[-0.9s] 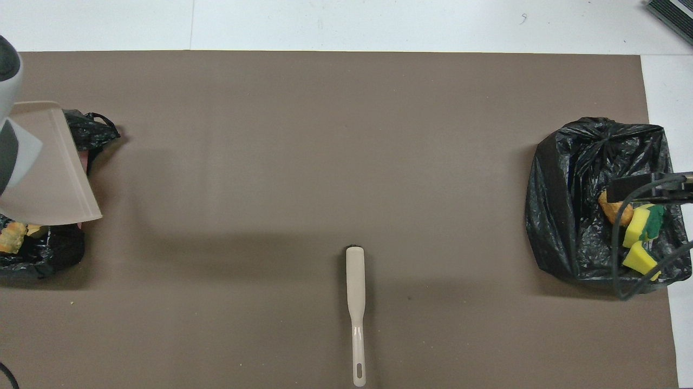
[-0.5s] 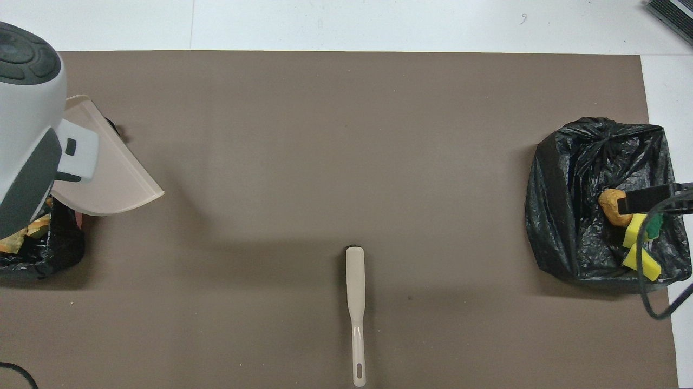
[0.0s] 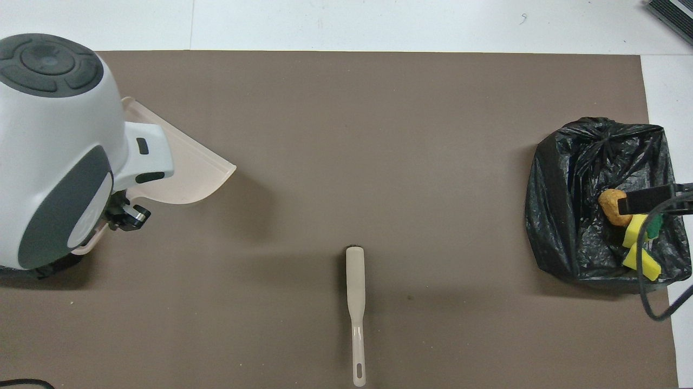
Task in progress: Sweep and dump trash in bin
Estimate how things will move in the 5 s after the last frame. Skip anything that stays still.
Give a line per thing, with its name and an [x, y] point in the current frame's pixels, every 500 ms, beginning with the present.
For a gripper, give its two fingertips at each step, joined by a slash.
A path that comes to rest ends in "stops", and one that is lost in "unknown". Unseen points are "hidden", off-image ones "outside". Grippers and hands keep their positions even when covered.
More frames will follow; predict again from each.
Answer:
beige dustpan: [162, 166] [226, 150] [284, 138] [320, 141] [344, 150] [352, 155] stops
robot's left gripper: [114, 222]/[96, 213] [201, 205]/[183, 200] [270, 200]/[254, 198] [324, 196]/[309, 196] [347, 205]/[333, 204] [355, 199]/[327, 199] [302, 164]/[256, 169] [211, 147]/[161, 150] [122, 151]/[70, 150] [96, 168]/[39, 165] [74, 185]/[13, 182]

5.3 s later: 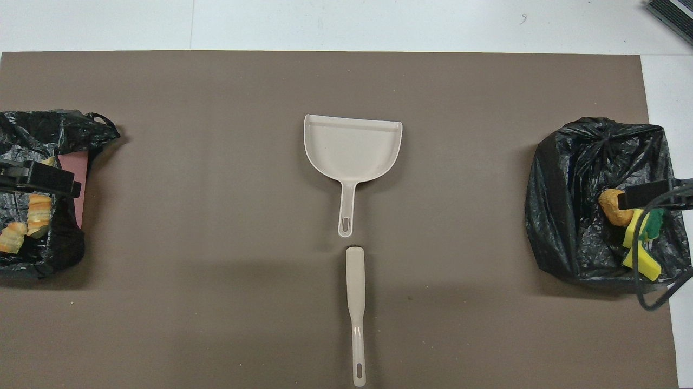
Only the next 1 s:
robot's left gripper: [72, 190]/[11, 187] [69, 205]/[8, 201] [65, 206]/[2, 202]

